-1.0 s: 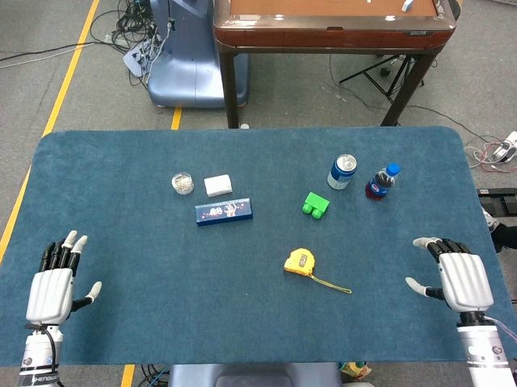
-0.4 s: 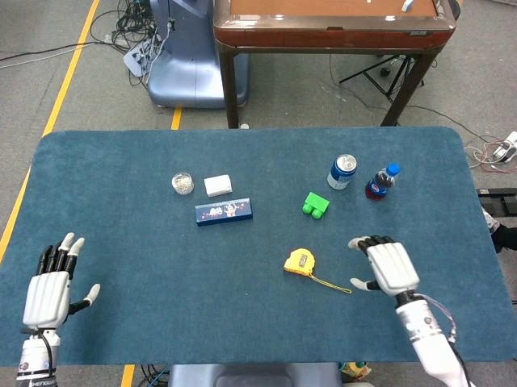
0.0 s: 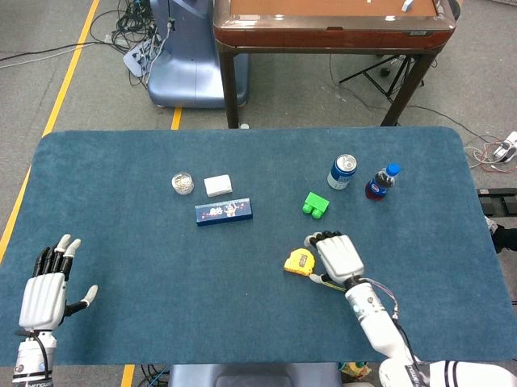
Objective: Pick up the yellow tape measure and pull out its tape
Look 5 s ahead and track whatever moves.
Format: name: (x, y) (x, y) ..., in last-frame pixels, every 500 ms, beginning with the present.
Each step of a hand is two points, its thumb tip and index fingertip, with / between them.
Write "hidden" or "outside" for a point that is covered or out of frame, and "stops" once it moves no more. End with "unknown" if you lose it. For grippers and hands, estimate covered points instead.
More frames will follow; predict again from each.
yellow tape measure: (300, 262) (300, 262) (300, 262) (300, 264) (299, 267) (287, 262) (256, 244) (235, 235) (223, 235) (218, 235) (216, 237)
left robot hand: (95, 286)/(79, 240) (93, 288)/(76, 242) (92, 288)/(75, 242) (92, 288)/(74, 242) (94, 287)/(77, 241) (105, 277)/(89, 230) (143, 252)/(132, 206) (176, 243)/(165, 197) (196, 244)/(187, 199) (203, 244)/(194, 199) (201, 242)/(192, 197)
right robot hand: (310, 276)/(305, 243) (301, 278)/(295, 246) (304, 277)/(298, 244) (302, 280)/(295, 247) (299, 283)/(292, 251) (286, 274)/(281, 245) (254, 258)/(250, 227) (233, 248)/(230, 218) (221, 248)/(219, 218) (216, 248)/(214, 218) (214, 249)/(212, 219)

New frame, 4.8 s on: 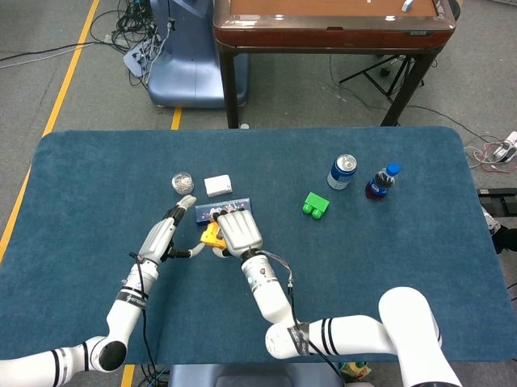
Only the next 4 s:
yellow tape measure: (216, 236) (217, 237) (219, 238) (220, 238) (221, 237) (221, 236) (225, 235) (245, 237) (289, 244)
left robot hand: (204, 244)/(195, 198) (198, 240)/(188, 196) (191, 236)/(180, 194) (185, 233)/(178, 198) (182, 230)/(182, 210) (180, 228)/(182, 222) (178, 227)/(180, 224) (166, 228)/(169, 226) (160, 234)/(163, 231)
right robot hand: (213, 248)/(212, 219) (216, 250)/(214, 220) (218, 251)/(215, 221) (219, 250)/(217, 221) (220, 249)/(218, 220) (220, 249)/(218, 219) (223, 247)/(221, 218) (242, 250)/(241, 219) (286, 257)/(284, 227)

